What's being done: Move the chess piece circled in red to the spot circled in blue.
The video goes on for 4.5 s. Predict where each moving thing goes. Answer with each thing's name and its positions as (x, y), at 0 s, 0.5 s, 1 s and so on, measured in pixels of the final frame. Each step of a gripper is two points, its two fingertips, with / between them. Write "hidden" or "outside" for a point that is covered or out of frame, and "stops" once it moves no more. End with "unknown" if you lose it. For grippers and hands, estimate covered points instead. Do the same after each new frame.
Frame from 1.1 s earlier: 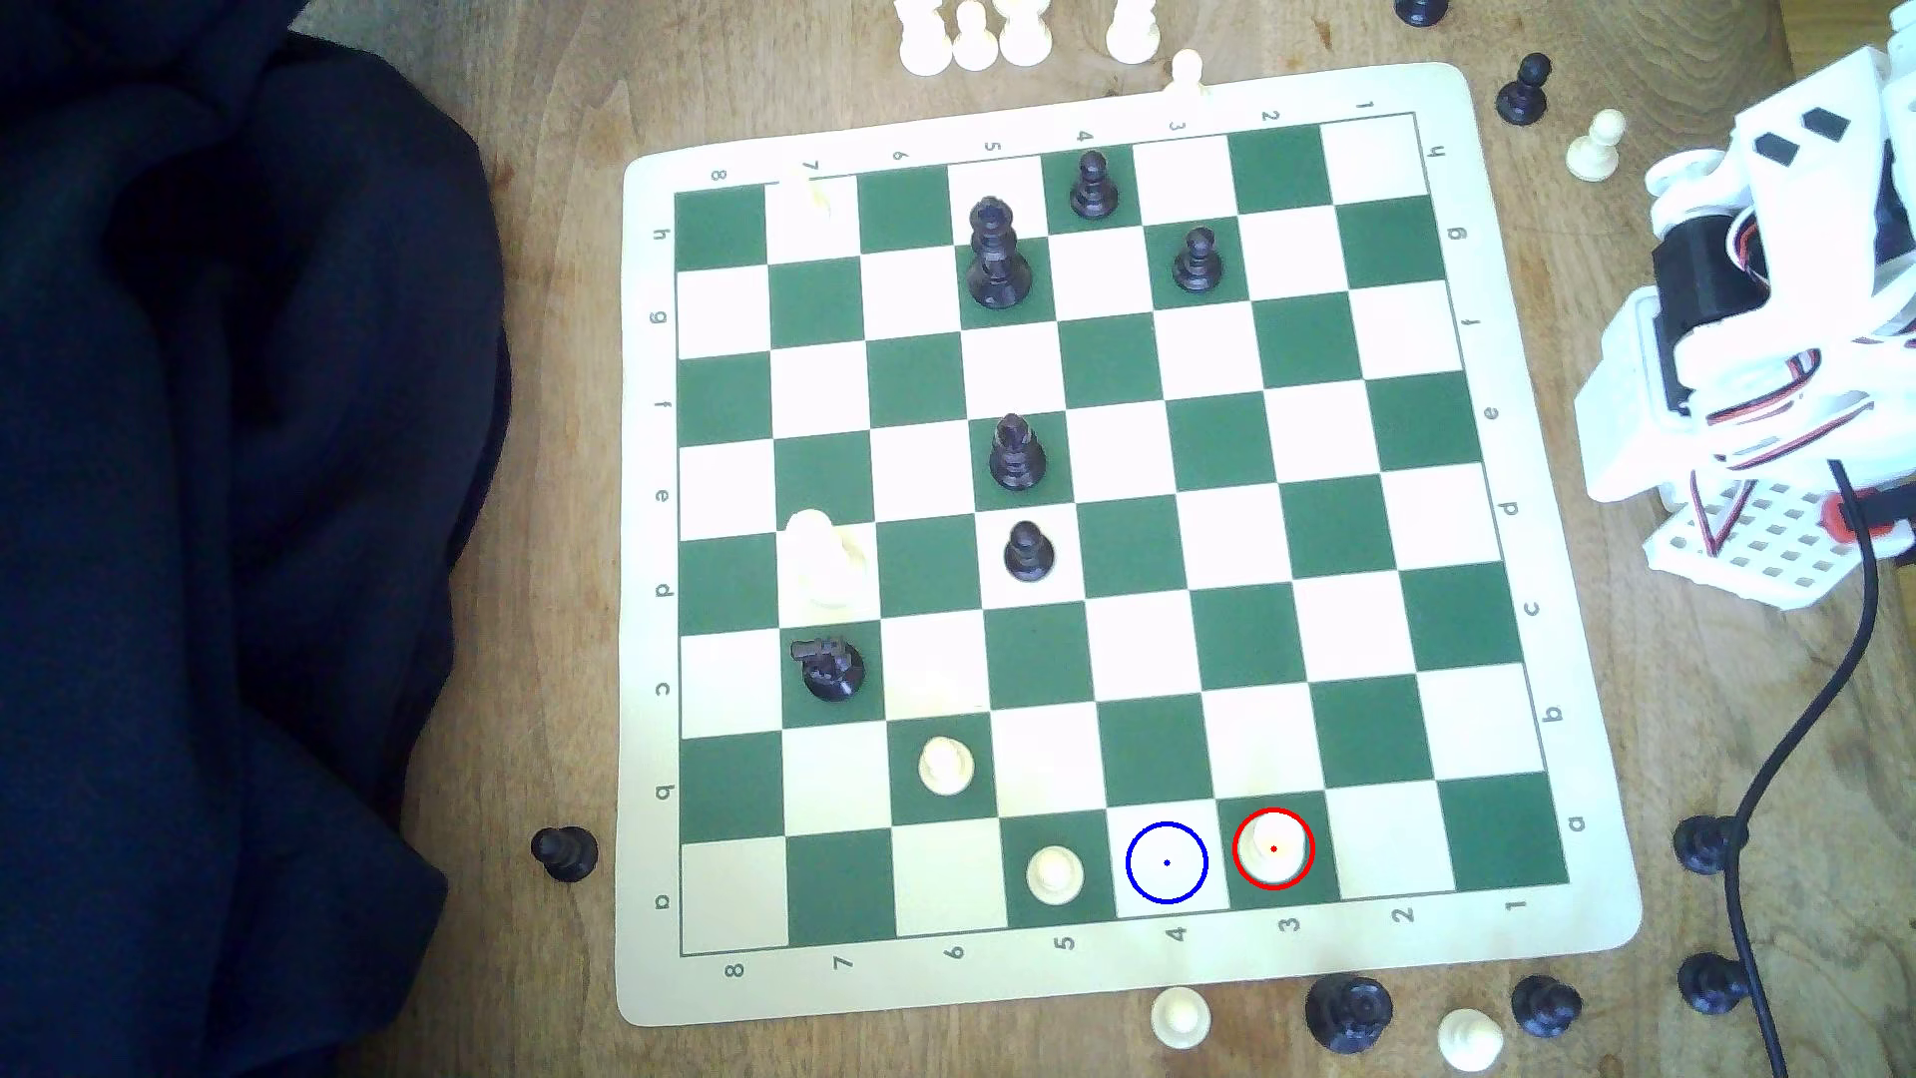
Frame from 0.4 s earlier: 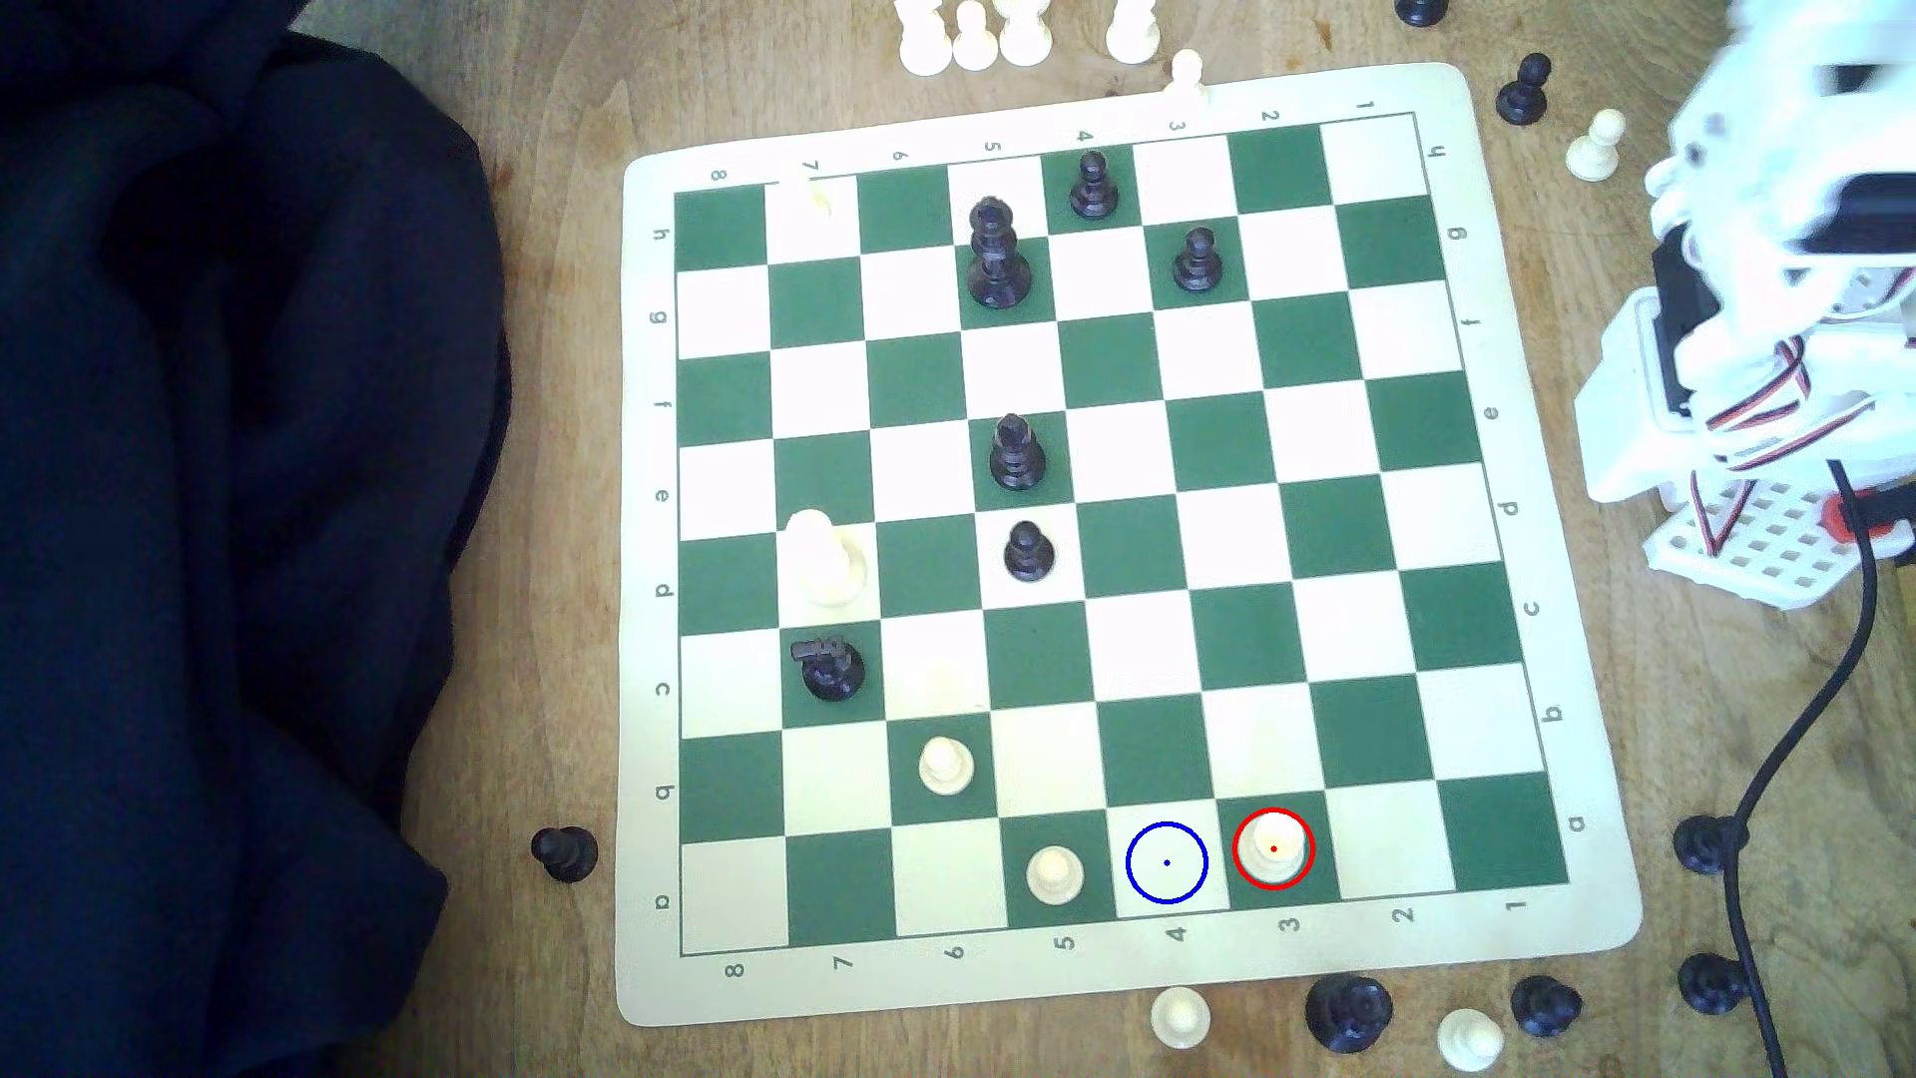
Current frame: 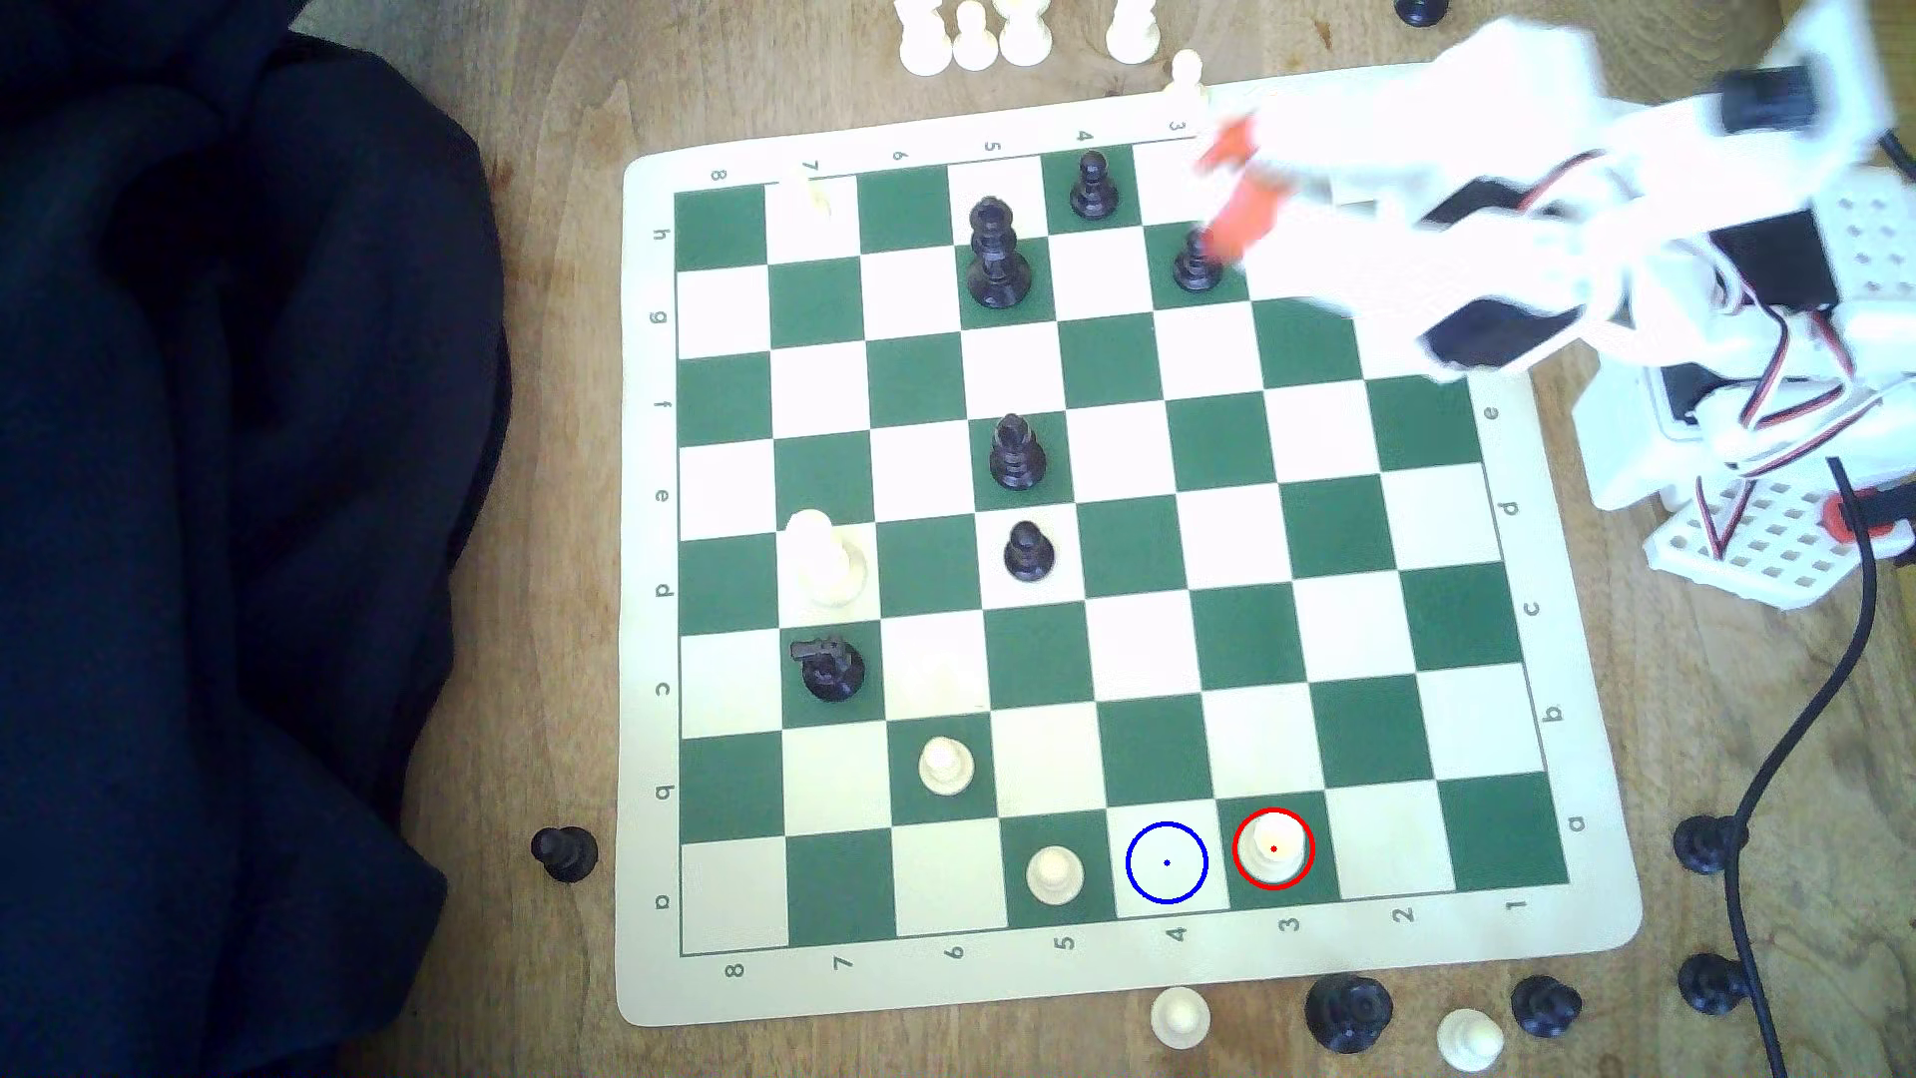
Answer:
gripper: (1196, 159)/(1197, 174) (1258, 558)/(1315, 656) (1339, 747)/(1397, 801) (1288, 813)/(1343, 859) (1276, 813)/(1327, 854) (1252, 820)/(1300, 861) (1238, 832)/(1276, 864) (1251, 824)/(1274, 844) (1177, 853)/(1201, 876) (1128, 850)/(1149, 872)

